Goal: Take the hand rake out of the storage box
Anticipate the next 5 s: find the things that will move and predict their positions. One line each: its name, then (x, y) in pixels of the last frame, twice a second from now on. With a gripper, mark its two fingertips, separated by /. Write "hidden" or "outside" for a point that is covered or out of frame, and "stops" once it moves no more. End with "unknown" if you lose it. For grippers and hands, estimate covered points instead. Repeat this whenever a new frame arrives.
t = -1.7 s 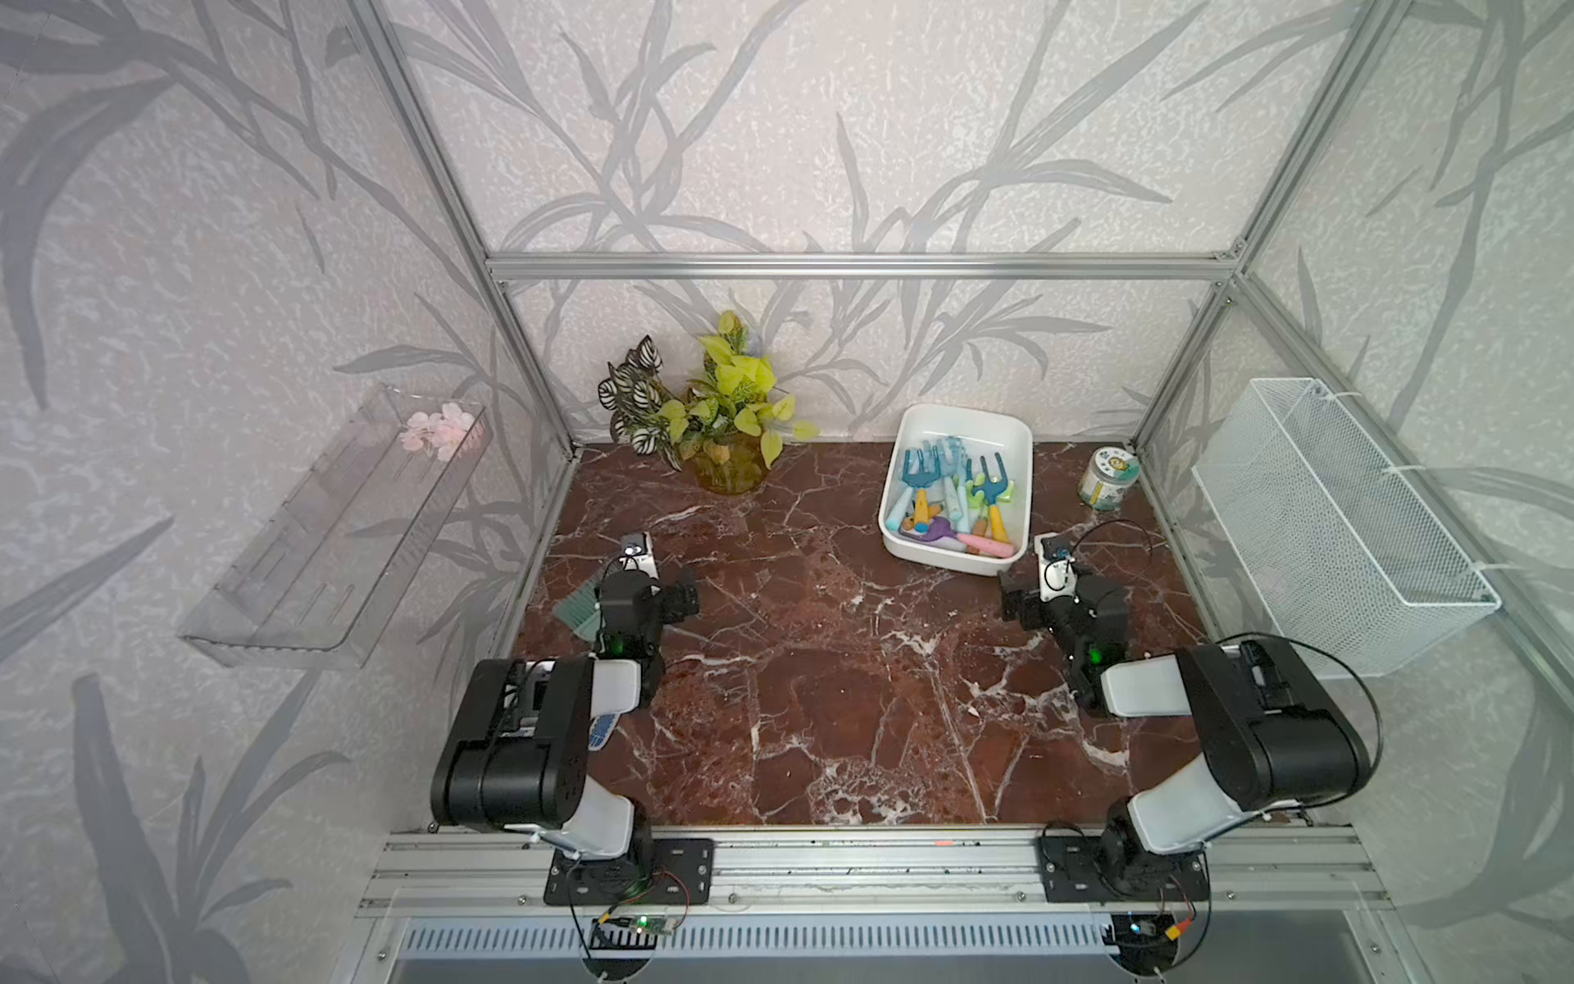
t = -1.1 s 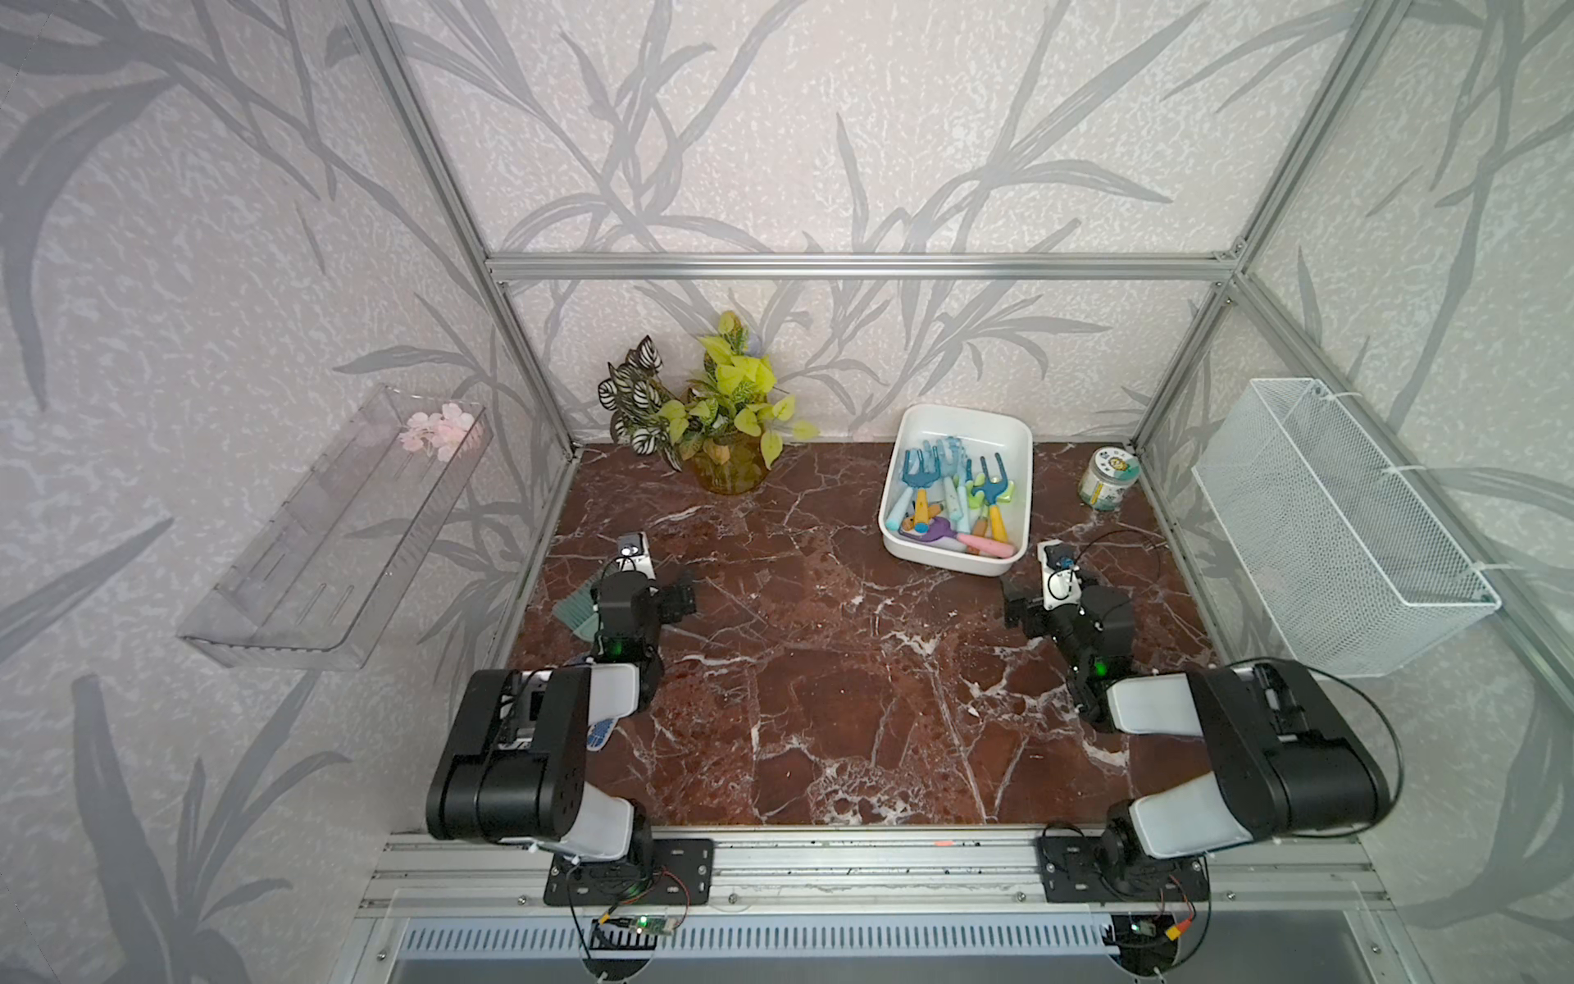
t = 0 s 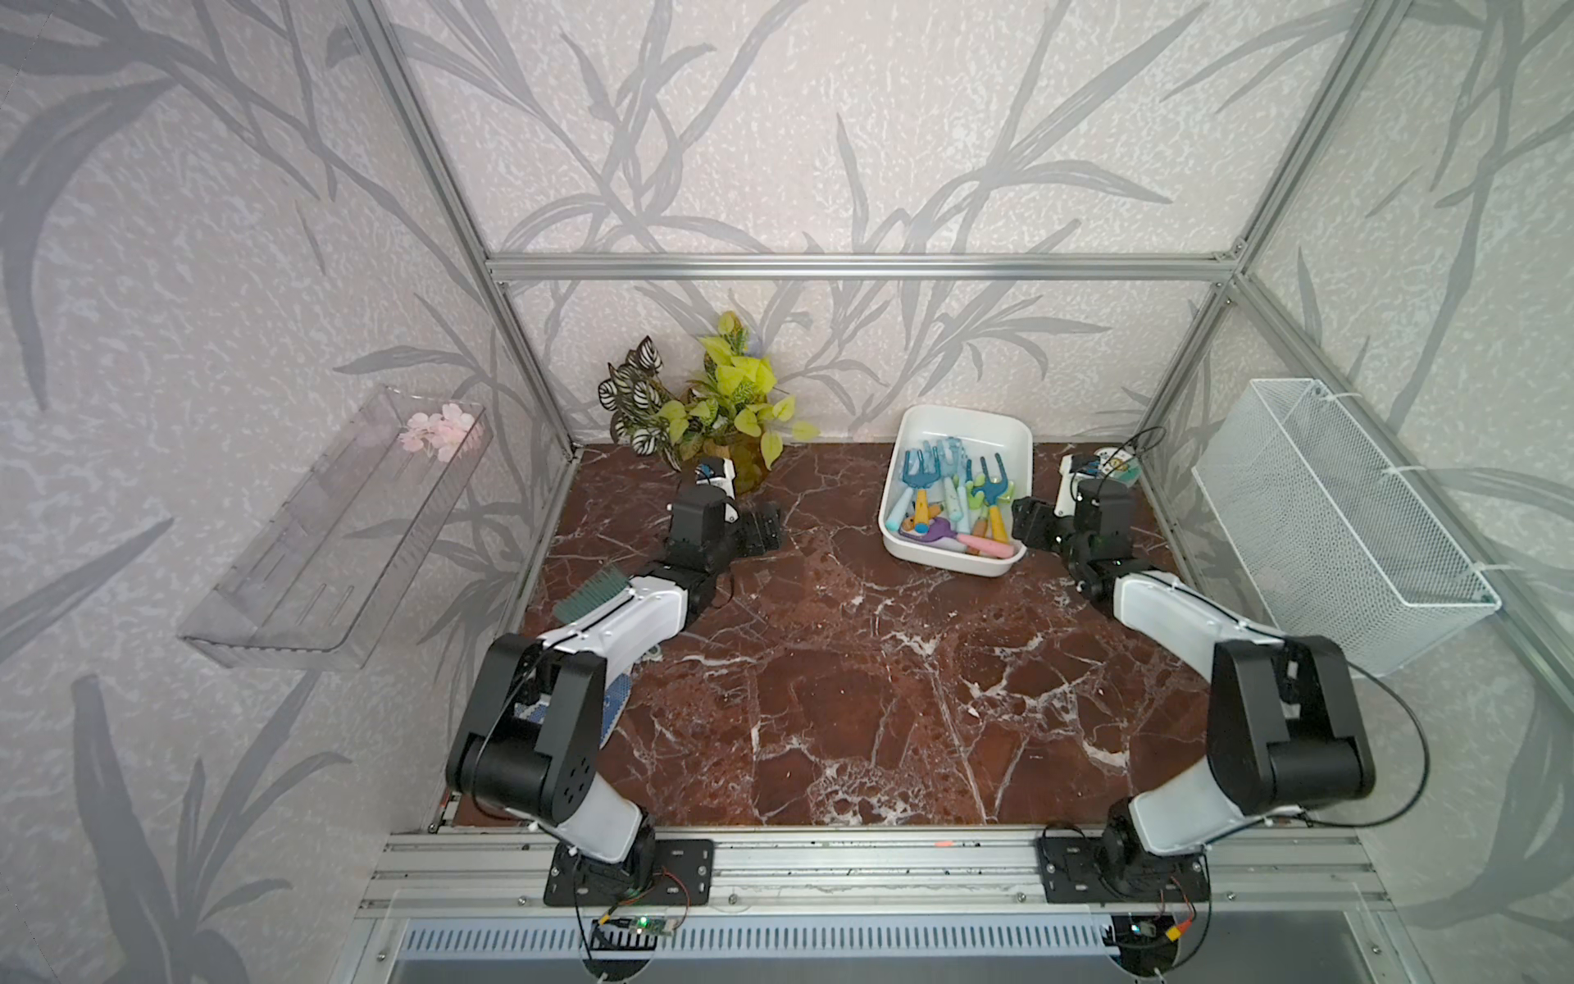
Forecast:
white storage box: (957, 490) (957, 490) (957, 490) (927, 526) (892, 572) (878, 621) (873, 600) stops
dark blue hand rake with yellow handle: (920, 485) (920, 485) (920, 485) (888, 524) (849, 575) (829, 628) (826, 603) stops
light blue hand fork: (952, 480) (952, 480) (952, 480) (919, 515) (879, 559) (860, 604) (856, 583) stops
light blue hand fork: (908, 490) (908, 490) (908, 490) (876, 532) (837, 584) (819, 637) (817, 608) stops
teal claw rake with yellow handle: (994, 497) (994, 497) (994, 497) (965, 532) (931, 576) (917, 621) (915, 605) stops
purple rake with pink handle: (962, 539) (962, 539) (962, 539) (937, 580) (907, 631) (894, 682) (885, 662) stops
robot's left gripper: (734, 515)/(782, 508) (772, 534)/(815, 534) (777, 531)/(816, 533) (773, 542)/(812, 543) (763, 549)/(802, 547) (739, 586)/(780, 581) (745, 596)/(788, 590) (777, 580)/(823, 578) (805, 602)/(846, 604) (820, 616)/(849, 620) (830, 620)/(846, 622)
robot's right gripper: (1016, 501)/(1051, 510) (1014, 502)/(1041, 510) (1017, 507)/(1031, 511) (1004, 519)/(1007, 520) (959, 585)/(963, 586) (956, 629)/(960, 630) (941, 614)/(954, 618) (929, 591)/(981, 593) (956, 595)/(1007, 597) stops

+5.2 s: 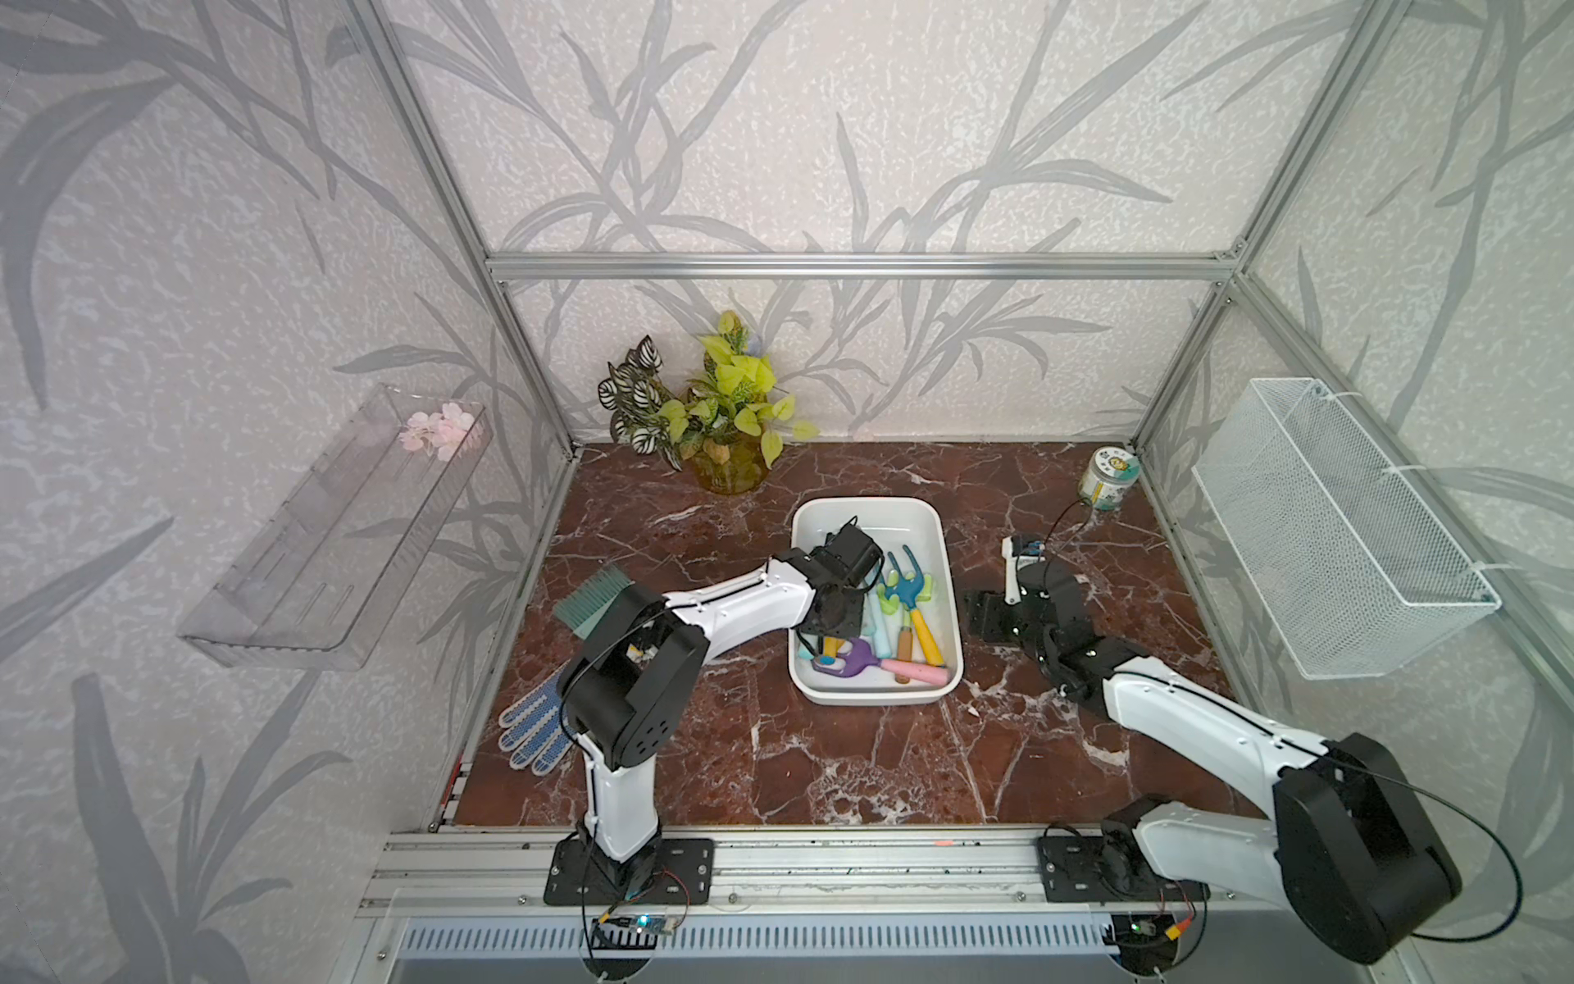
dark blue hand rake with yellow handle: (829, 600) (802, 568) (735, 541) (749, 543) stops
robot's left gripper: (827, 619)/(841, 621) (795, 584)/(809, 586) (723, 559)/(737, 559) (741, 572)/(753, 573) (753, 550)/(766, 551) (736, 553)/(782, 556) (712, 565)/(766, 566) stops
robot's right gripper: (964, 592)/(1003, 594) (964, 593)/(1003, 595) (963, 593)/(1002, 595) (960, 597)/(999, 599) (957, 597)/(996, 598) (952, 594)/(990, 594) (900, 589)/(937, 580) (861, 609)/(892, 600) (848, 605)/(876, 595) stops

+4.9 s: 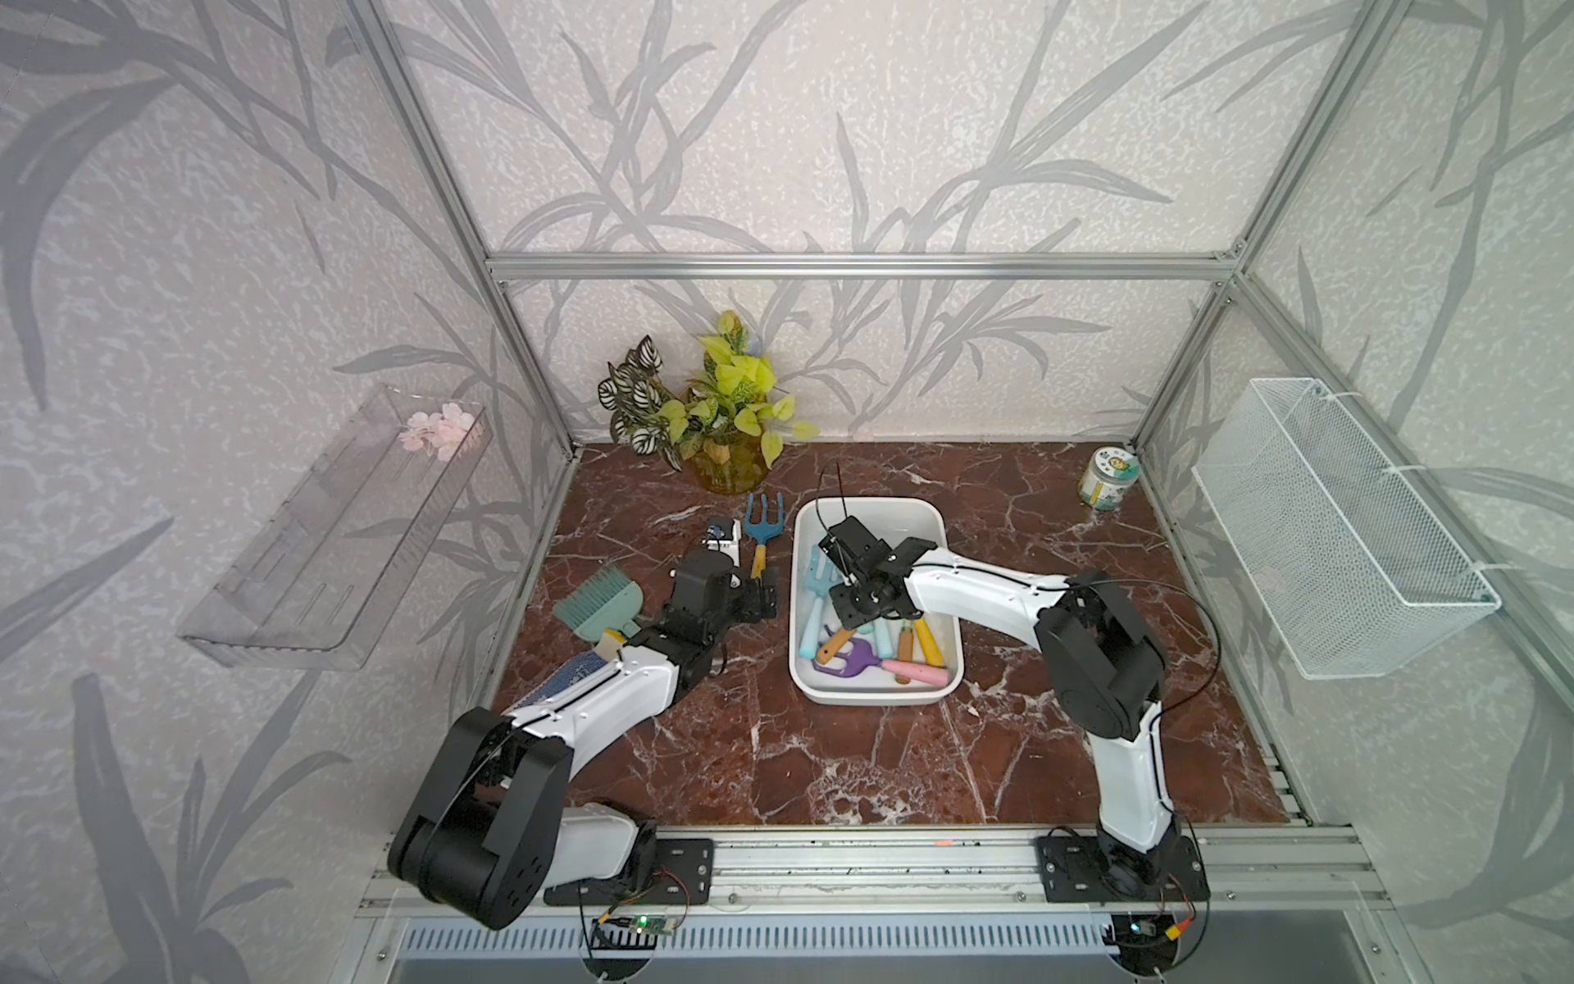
light blue hand fork: (856, 581) (856, 581) (854, 572) (859, 557) (894, 539) (952, 534) (977, 547) (967, 553) stops
robot's left gripper: (721, 569)/(776, 571) (721, 569)/(776, 572) (721, 569)/(776, 572) (722, 569)/(776, 573) (722, 569)/(777, 573) (727, 567)/(780, 571) (734, 565)/(785, 570) (736, 566)/(787, 572) (739, 566)/(789, 573) (770, 564)/(808, 571) (805, 584)/(846, 595)
robot's right gripper: (842, 607)/(864, 598) (851, 602)/(864, 597) (859, 598)/(871, 593) (859, 586)/(871, 584) (872, 568)/(883, 565) (960, 567)/(974, 565) (983, 582)/(996, 581) (961, 569)/(973, 569) (956, 576)/(977, 577) (970, 580)/(995, 582) (969, 574)/(1008, 578)

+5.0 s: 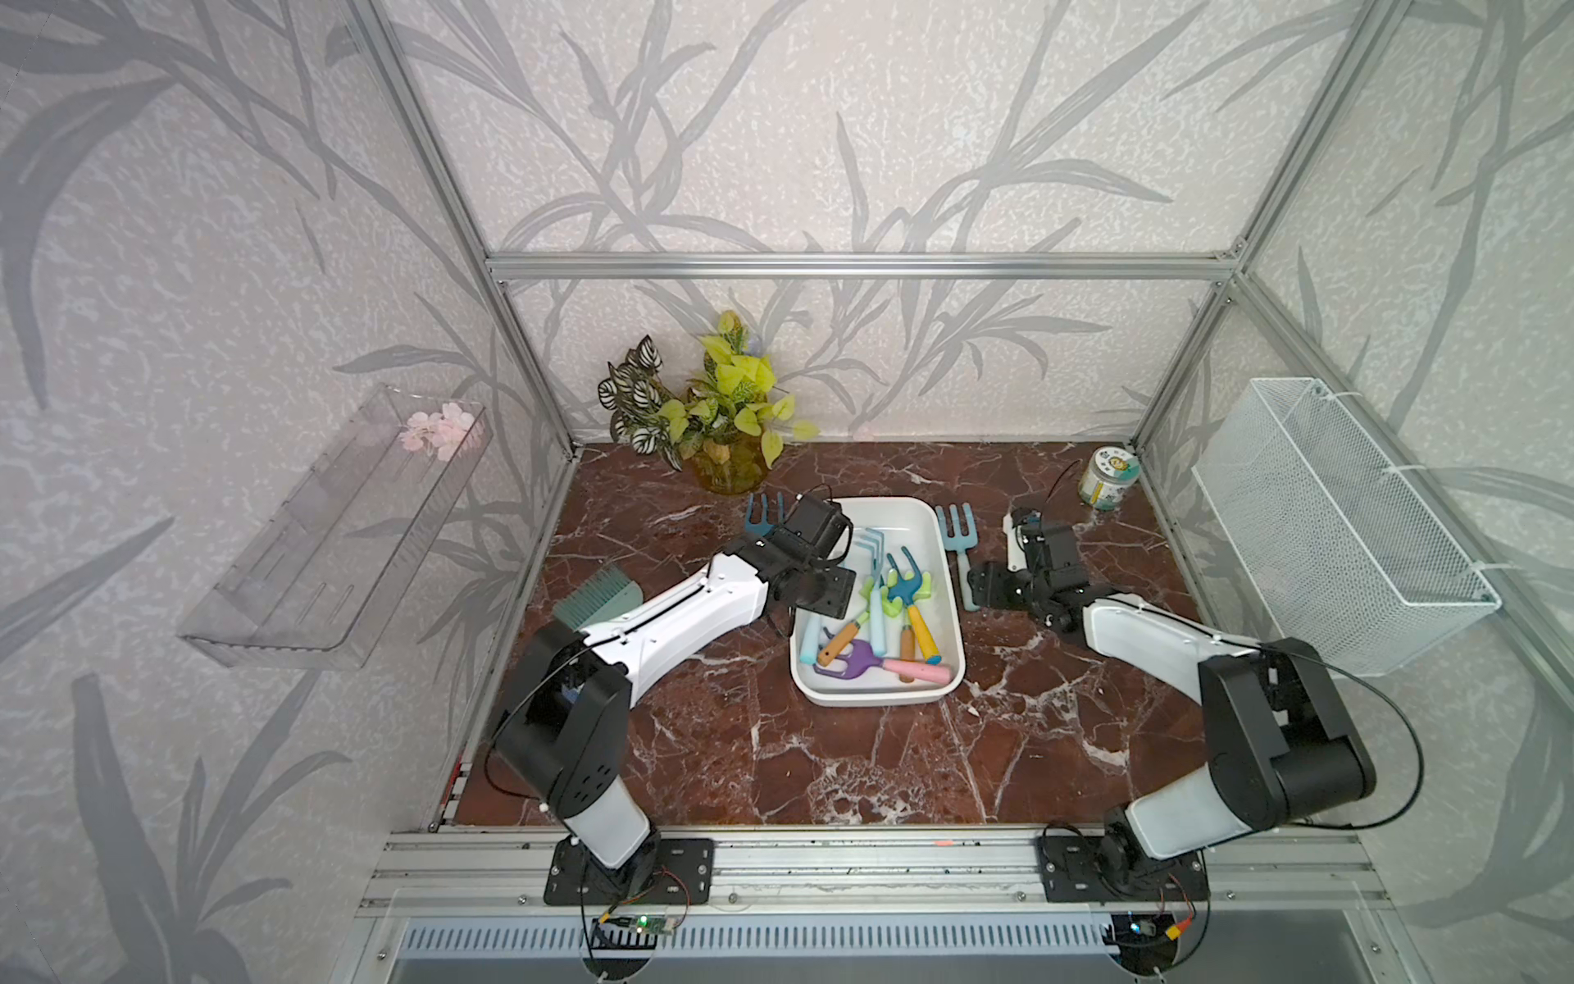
light blue hand fork: (817, 605) (817, 605) (817, 605) (820, 607) (821, 608) (821, 608) (823, 608) (822, 592) (782, 552) (739, 541) (710, 543)
robot's left gripper: (805, 584)/(846, 595) (803, 606)/(838, 618) (812, 613)/(844, 624) (817, 622)/(835, 628) (822, 612)/(836, 617) (812, 617)/(838, 626) (819, 620)/(834, 626) (822, 614)/(832, 618) (790, 554)/(801, 557) (701, 542)/(713, 543) (702, 554)/(713, 555)

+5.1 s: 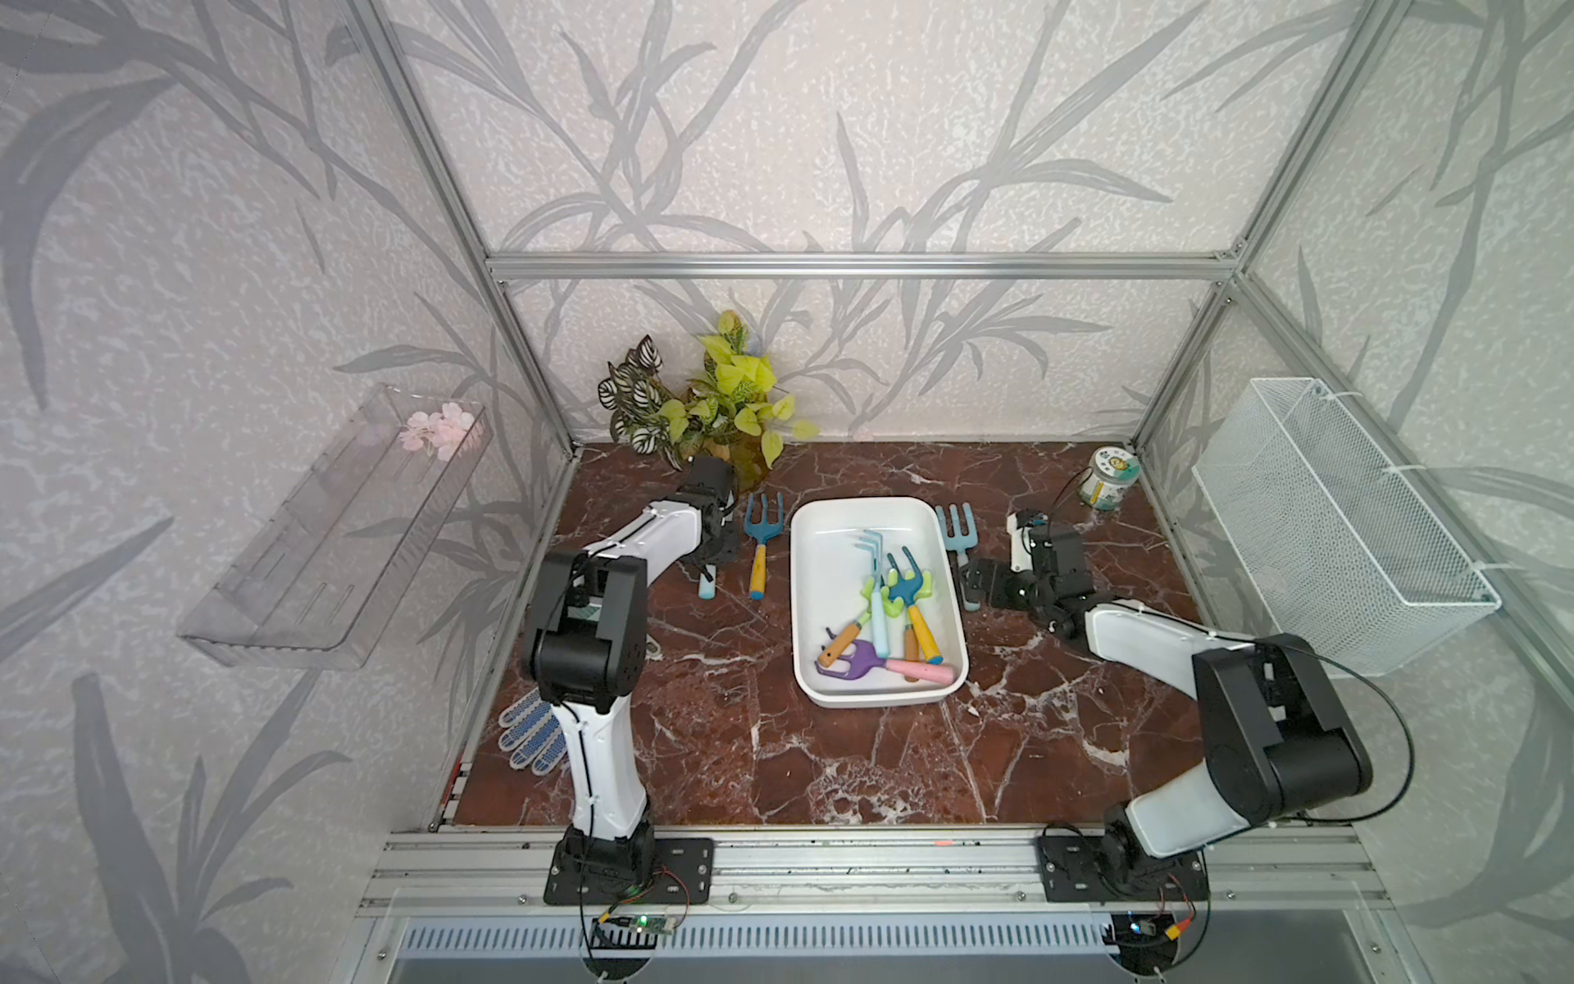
robot's left gripper: (706, 551)/(717, 551) (710, 540)/(720, 541) (713, 540)/(725, 541) (697, 558)/(732, 561) (739, 574)/(779, 578) stops
robot's right gripper: (961, 570)/(1011, 577) (961, 570)/(1010, 578) (961, 571)/(1010, 578) (960, 570)/(1010, 576) (931, 572)/(982, 563) (905, 604)/(952, 579) (902, 627)/(942, 600) (903, 631)/(938, 607) (903, 632)/(933, 612) (903, 631)/(925, 618) (908, 620)/(921, 612)

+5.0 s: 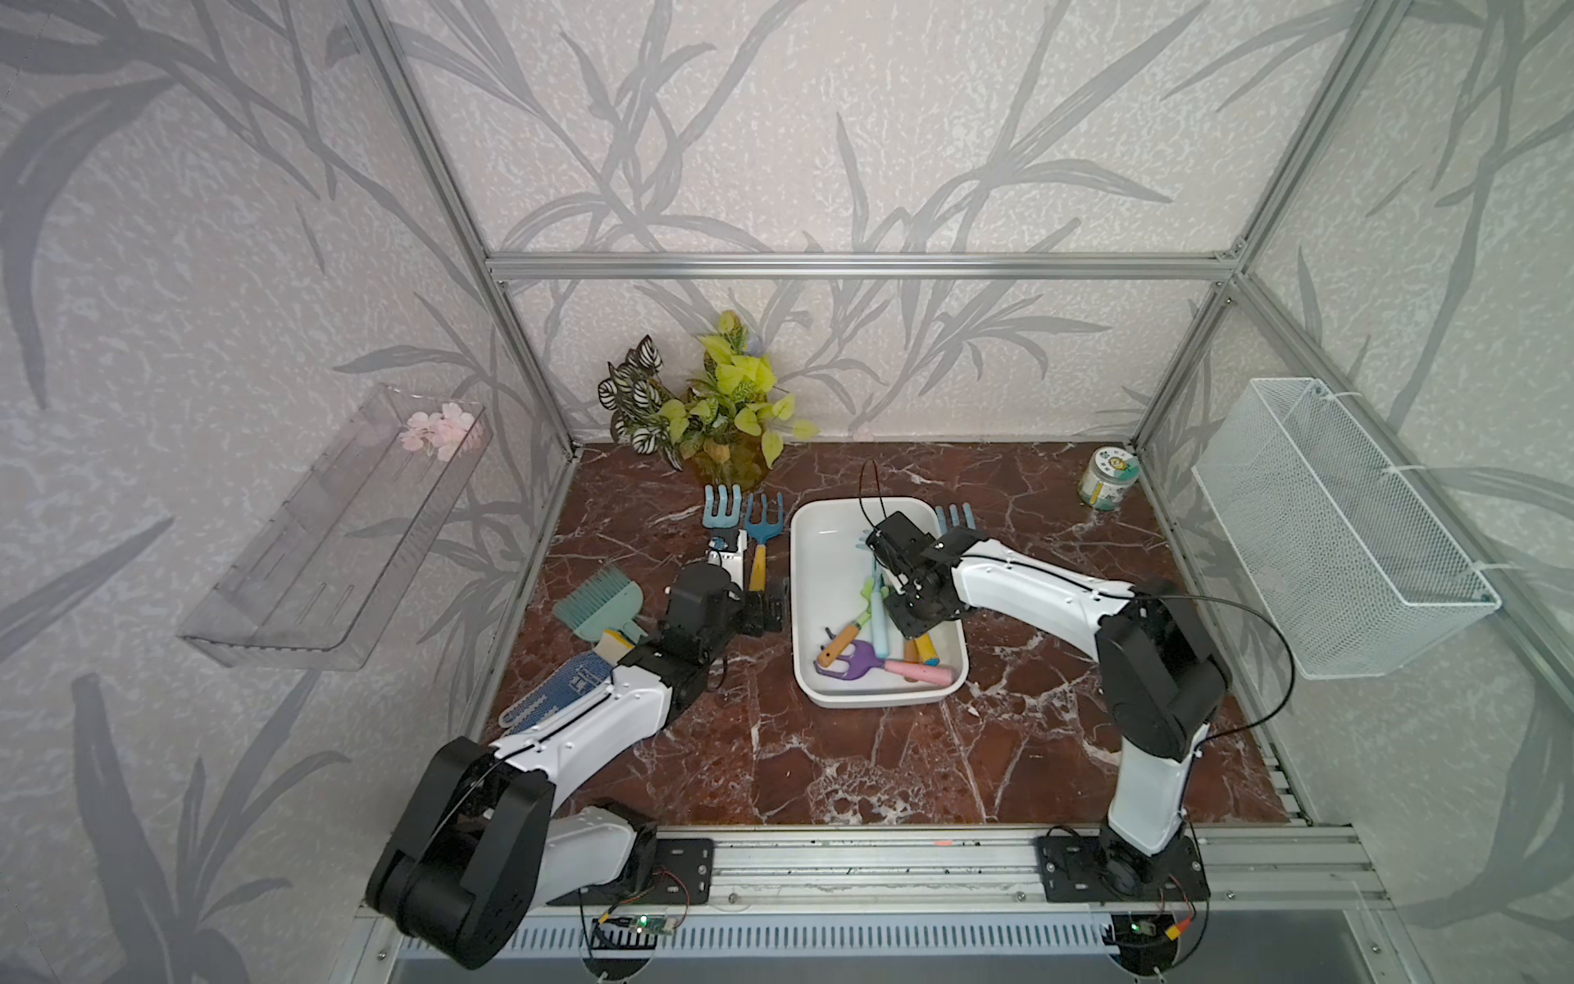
teal claw rake with yellow handle: (915, 605) (915, 605) (915, 605) (908, 611) (907, 604) (916, 579) (963, 555) (1008, 542) (1002, 548) (1003, 558) (1003, 563)
robot's right gripper: (909, 618)/(921, 611) (907, 599)/(931, 587) (897, 621)/(922, 608) (903, 626)/(916, 619) (906, 620)/(916, 614) (914, 592)/(925, 588) (963, 562)/(975, 558) (1006, 555)/(1017, 554) (995, 555)/(1005, 555) (999, 569)/(1010, 568) (998, 570)/(1014, 570)

